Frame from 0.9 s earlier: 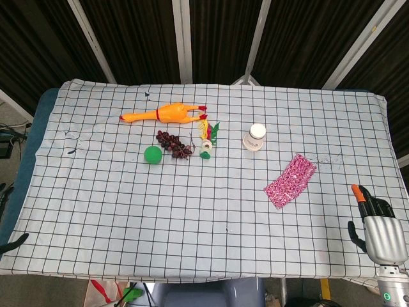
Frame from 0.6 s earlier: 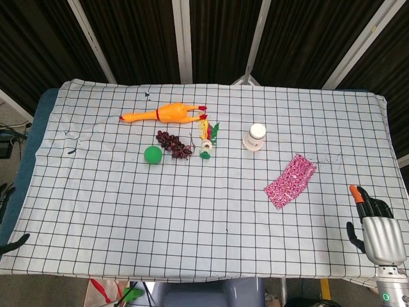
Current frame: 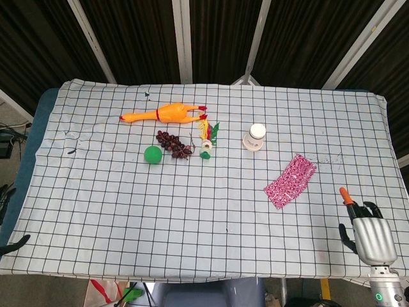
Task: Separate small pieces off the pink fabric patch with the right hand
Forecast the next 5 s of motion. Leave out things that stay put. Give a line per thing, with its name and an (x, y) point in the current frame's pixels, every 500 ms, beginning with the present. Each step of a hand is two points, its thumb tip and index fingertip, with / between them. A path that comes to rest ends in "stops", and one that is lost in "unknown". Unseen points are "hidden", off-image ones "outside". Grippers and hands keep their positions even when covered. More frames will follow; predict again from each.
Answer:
small pink patterned piece: (275, 195) (275, 195) (275, 195) (275, 195) (275, 195) (275, 196) (271, 199) (263, 205) (259, 209) stops
right robot hand: (341, 225)/(342, 189) (324, 217)/(317, 187) (306, 218)/(295, 193) (291, 217)/(280, 194) (287, 214)/(277, 193) (286, 215)/(275, 195) (282, 218)/(271, 198) (274, 223)/(263, 203) (275, 220)/(264, 198) (289, 215)/(278, 193) (291, 214)/(281, 192)

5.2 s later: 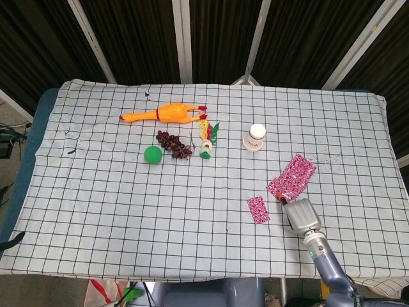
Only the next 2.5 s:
small pink patterned piece: (279, 191) (265, 183) (252, 176) stops
right robot hand: (289, 214)/(279, 193) (273, 206)/(264, 187) (260, 197)/(250, 179) (263, 196)/(254, 174) (291, 217)/(284, 184) (325, 234)/(323, 196)

